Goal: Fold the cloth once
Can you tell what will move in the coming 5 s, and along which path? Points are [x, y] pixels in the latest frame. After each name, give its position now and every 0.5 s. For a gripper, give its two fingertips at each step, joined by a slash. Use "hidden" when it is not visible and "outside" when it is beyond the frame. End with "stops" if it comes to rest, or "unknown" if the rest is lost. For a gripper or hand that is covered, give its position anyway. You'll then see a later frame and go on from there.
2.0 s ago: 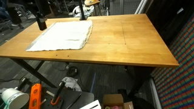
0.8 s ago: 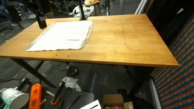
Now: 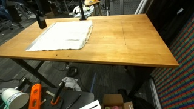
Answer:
gripper: [45, 28]/[21, 23] [45, 28]/[21, 23] [45, 28]/[21, 23] [45, 28]/[21, 23] [45, 28]/[21, 23] [40, 25]/[19, 21] [30, 12]/[16, 12] [45, 9]/[34, 9] [62, 17]/[52, 15] [73, 25]/[63, 23] [79, 33]/[69, 30]

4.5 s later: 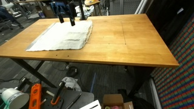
gripper: [74, 25]/[64, 23] [80, 33]/[70, 31] [82, 41]/[73, 38] [84, 46]/[76, 41] [84, 47]/[77, 42] [84, 47]/[77, 42] [83, 47]/[79, 44] [84, 46]/[80, 44] [89, 49]/[80, 43] [91, 51]/[79, 45] [85, 49]/[76, 40]

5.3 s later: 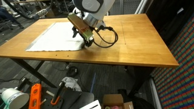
gripper: [83, 48]/[74, 39] [82, 49]/[73, 40] [78, 51]/[69, 41] [77, 48]/[71, 37] [79, 48]/[72, 36] [80, 46]/[72, 34] [84, 45]/[77, 33] [88, 49]/[79, 40] [88, 52]/[77, 44] [86, 53]/[75, 46] [84, 49]/[73, 42]

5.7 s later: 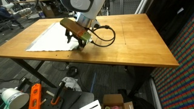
white cloth: [63, 37] [63, 36] [63, 36] [63, 36] [62, 36] [60, 35] [59, 35] [58, 34] [57, 34] [57, 34] [56, 33]
gripper: [78, 49]/[69, 43] [73, 47]/[70, 45] [72, 45]/[72, 45] [73, 43]/[72, 43] [70, 46]/[69, 46] [64, 42]/[64, 42] [59, 35]/[58, 35] [56, 35]/[55, 35] [57, 36]/[57, 36] [58, 33]/[57, 32] [53, 28]/[52, 28]

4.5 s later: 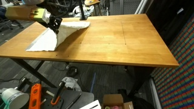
white cloth: [57, 34] [56, 33] [54, 33] [53, 35] [53, 36] stops
gripper: [58, 33]/[57, 33] [53, 28]/[52, 28] [46, 26]/[45, 26] [39, 30]/[38, 31] [35, 39]/[35, 40] [31, 50]/[31, 50] [31, 50]/[24, 54] [45, 45]/[34, 50] [60, 42]/[49, 46] [64, 44]/[54, 48] [63, 46]/[53, 48]

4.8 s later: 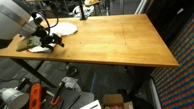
gripper: [63, 46]/[53, 49] [62, 45]/[51, 47] [52, 47]/[41, 48] [40, 36]/[27, 37] [29, 31]/[14, 31] [31, 29]/[17, 30] [39, 37]/[27, 38] [47, 46]/[36, 47] [52, 50]/[41, 51] [55, 50]/[45, 52] [58, 50]/[48, 51]

